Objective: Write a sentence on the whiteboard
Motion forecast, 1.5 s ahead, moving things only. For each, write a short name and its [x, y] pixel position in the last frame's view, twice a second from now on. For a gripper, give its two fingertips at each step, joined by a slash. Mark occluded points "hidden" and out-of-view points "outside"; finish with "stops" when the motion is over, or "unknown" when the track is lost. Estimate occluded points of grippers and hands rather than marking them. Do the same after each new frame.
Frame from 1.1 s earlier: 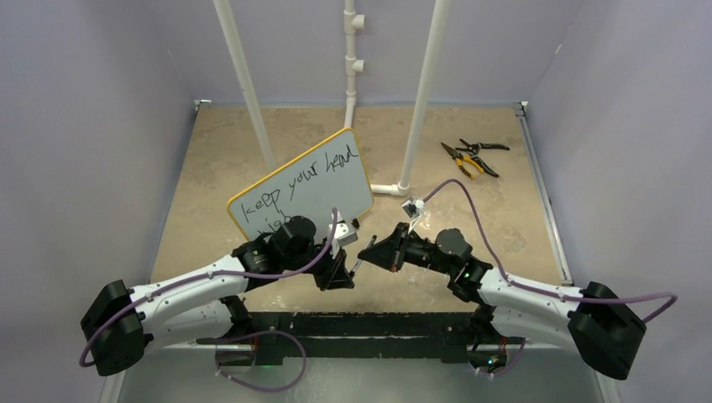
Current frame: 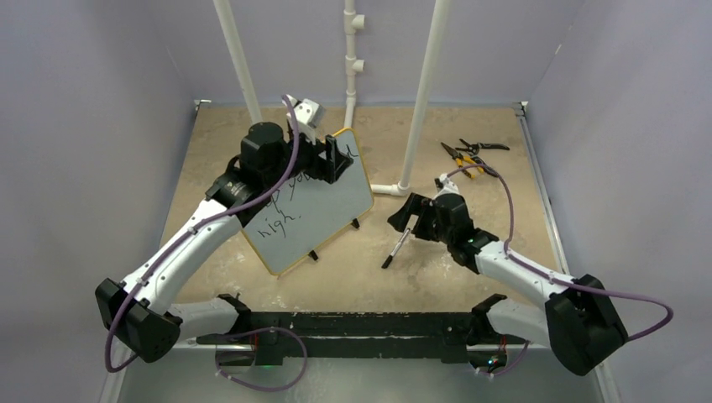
robot's left gripper: [329, 146]/[351, 159] [248, 122]/[278, 123] [187, 164]/[226, 153] unknown
robot's right gripper: [390, 218]/[414, 224] [432, 166]/[460, 172] [469, 152]/[505, 153] unknown

